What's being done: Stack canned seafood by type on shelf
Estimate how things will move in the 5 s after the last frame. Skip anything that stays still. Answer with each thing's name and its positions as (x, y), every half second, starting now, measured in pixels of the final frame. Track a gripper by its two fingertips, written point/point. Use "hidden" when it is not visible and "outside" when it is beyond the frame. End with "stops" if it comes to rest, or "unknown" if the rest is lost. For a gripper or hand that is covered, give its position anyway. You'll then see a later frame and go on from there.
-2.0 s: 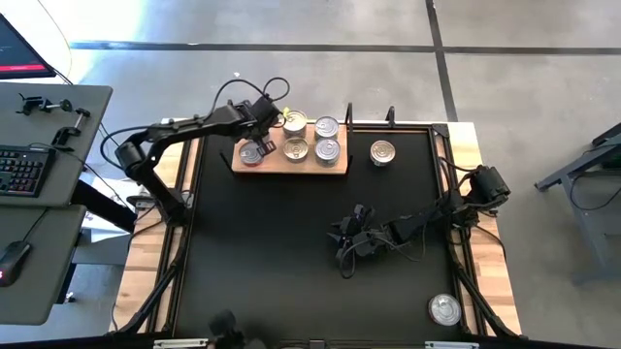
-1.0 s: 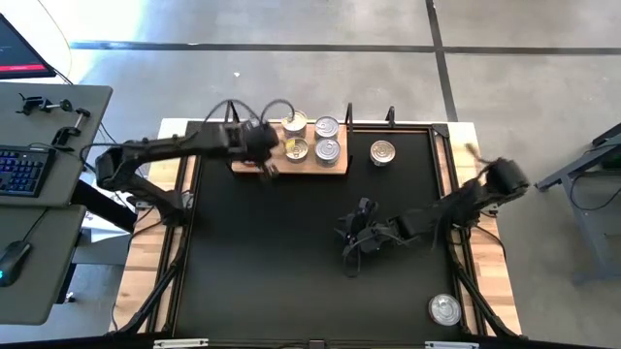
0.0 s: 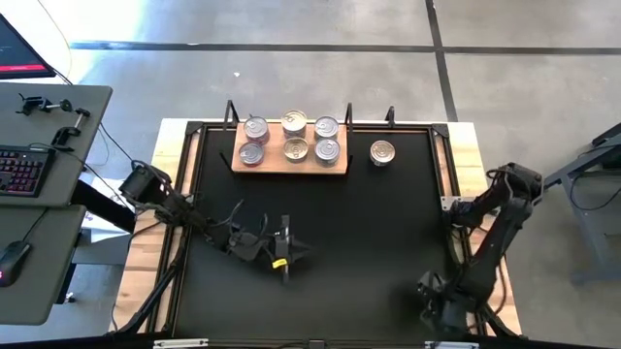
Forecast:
red can with silver lid: hidden (437, 307) (406, 298) hidden hidden hidden hidden (336, 246) (336, 246) (334, 245) (325, 242)
left gripper: (312, 247)/(310, 254) (314, 246)/(311, 253) (316, 246)/(314, 252) (315, 247)/(313, 252) (316, 247)/(314, 252) (316, 248)/(313, 254) (308, 248)/(305, 257) (300, 248)/(297, 261) (307, 246)/(304, 256) (322, 236)/(319, 246) (322, 233)/(316, 251)
right gripper: (446, 319)/(429, 299) (441, 318)/(427, 296) (405, 304)/(398, 286) (412, 301)/(400, 283) (441, 314)/(427, 295) (427, 308)/(415, 288) (385, 285)/(379, 263) (343, 263)/(344, 239) (346, 262)/(346, 236) (352, 262)/(350, 239) (340, 256)/(338, 235)

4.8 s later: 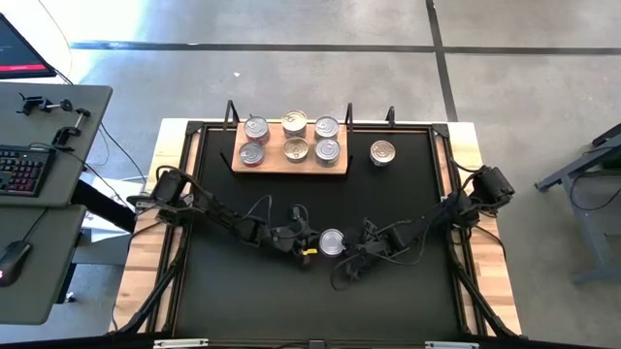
red can with silver lid: (331, 242) (316, 240) (302, 234) (294, 229) (293, 229) (299, 230) (302, 226) (275, 185) (251, 152) stops
left gripper: (328, 233)/(322, 251) (312, 234)/(306, 251) (282, 242)/(273, 262) (285, 233)/(275, 256) (293, 221)/(286, 243) (301, 222)/(297, 238) (303, 219)/(300, 234) (269, 179)/(280, 192) (246, 146)/(258, 161) (246, 144)/(257, 162) (256, 157)/(266, 176)
right gripper: (346, 258)/(345, 235) (330, 254)/(327, 237) (323, 249)/(319, 239) (327, 249)/(325, 243) (328, 249)/(327, 245) (328, 249)/(327, 245) (328, 249)/(327, 245) (328, 249)/(327, 245) (328, 249)/(327, 245) (329, 249)/(328, 245) (337, 239)/(337, 234)

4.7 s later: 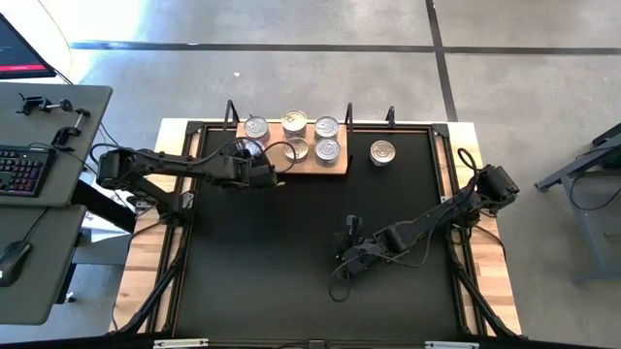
can with gold lid: (382, 152) (382, 152) (382, 152) (382, 152) (382, 152) hidden (374, 181) (372, 181) (371, 182) (367, 202) (334, 227)
left gripper: (245, 143)/(256, 163) (263, 167)/(272, 185) (281, 190)/(288, 208) (296, 210)/(301, 228) (298, 218)/(303, 235) (300, 218)/(305, 235) (301, 218)/(306, 235) (301, 218)/(306, 235) (301, 220)/(306, 236) (300, 221)/(305, 237) (288, 235)/(294, 252)
right gripper: (329, 249)/(328, 245) (343, 233)/(344, 227) (357, 216)/(359, 209) (369, 196)/(370, 188) (371, 174)/(367, 163) (376, 202)/(376, 183) (369, 228)/(372, 208) (371, 195)/(373, 174) (371, 193)/(369, 172) (368, 209)/(366, 191) (334, 229)/(336, 228)

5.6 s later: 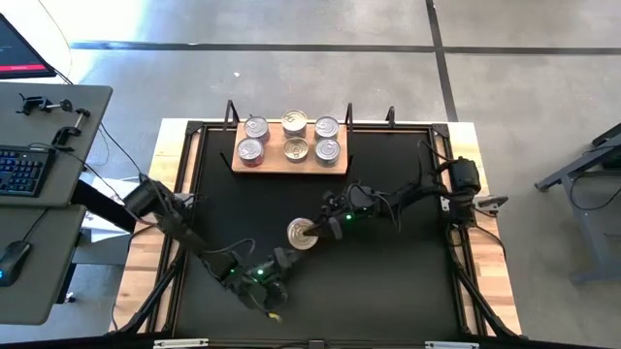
can with gold lid: (302, 234) (297, 224) (299, 221) (300, 222) (299, 229) (298, 237) (297, 223) (296, 191) (295, 158) (295, 148) (295, 146)
left gripper: (294, 249)/(299, 255) (305, 230)/(302, 237) (306, 225)/(302, 233) (305, 225)/(302, 233) (302, 231)/(300, 239) (299, 238)/(297, 244) (296, 223)/(296, 231) (293, 190)/(296, 200) (291, 157)/(297, 170) (290, 147)/(297, 161) (290, 145)/(297, 159)
right gripper: (303, 233)/(308, 238) (297, 224)/(303, 228) (299, 221)/(304, 226) (301, 219)/(307, 224) (306, 220)/(309, 226) (311, 222)/(312, 227) (321, 229)/(322, 231) (336, 241)/(339, 236) (351, 254)/(356, 241) stops

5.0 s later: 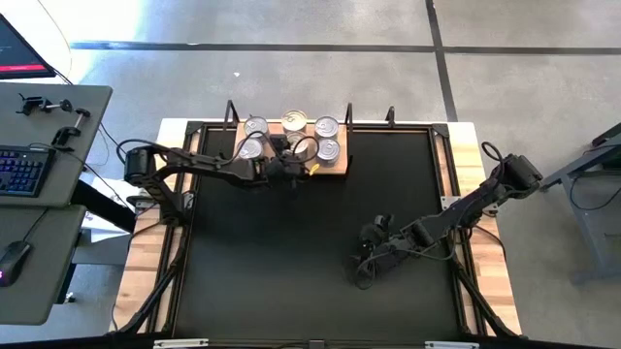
left gripper: (290, 144)/(297, 159) (289, 142)/(298, 162) (289, 139)/(299, 162) (286, 130)/(297, 154) (284, 120)/(297, 141) (287, 116)/(301, 137) (284, 119)/(297, 139) (271, 133)/(284, 152) (260, 171)/(268, 182) (253, 173)/(257, 180) (245, 176)/(247, 179)
right gripper: (351, 257)/(356, 242) (350, 255)/(356, 241) (349, 255)/(356, 241) (349, 254)/(356, 241) (349, 254)/(356, 240) (348, 253)/(356, 238) (353, 254)/(359, 239) (367, 250)/(371, 234) (389, 223)/(391, 208) (391, 219)/(391, 205) (393, 214)/(391, 203)

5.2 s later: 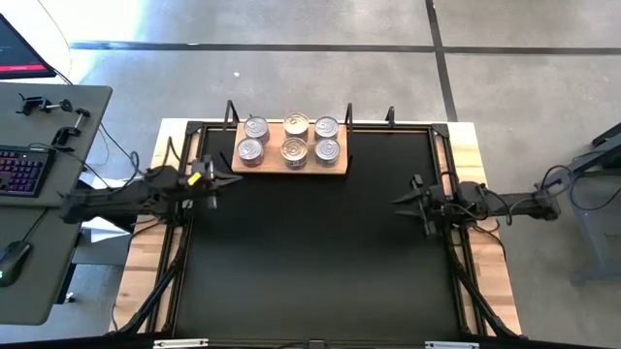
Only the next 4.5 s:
left gripper: (242, 176)/(243, 178) (242, 190)/(243, 192) (245, 194)/(245, 196) stops

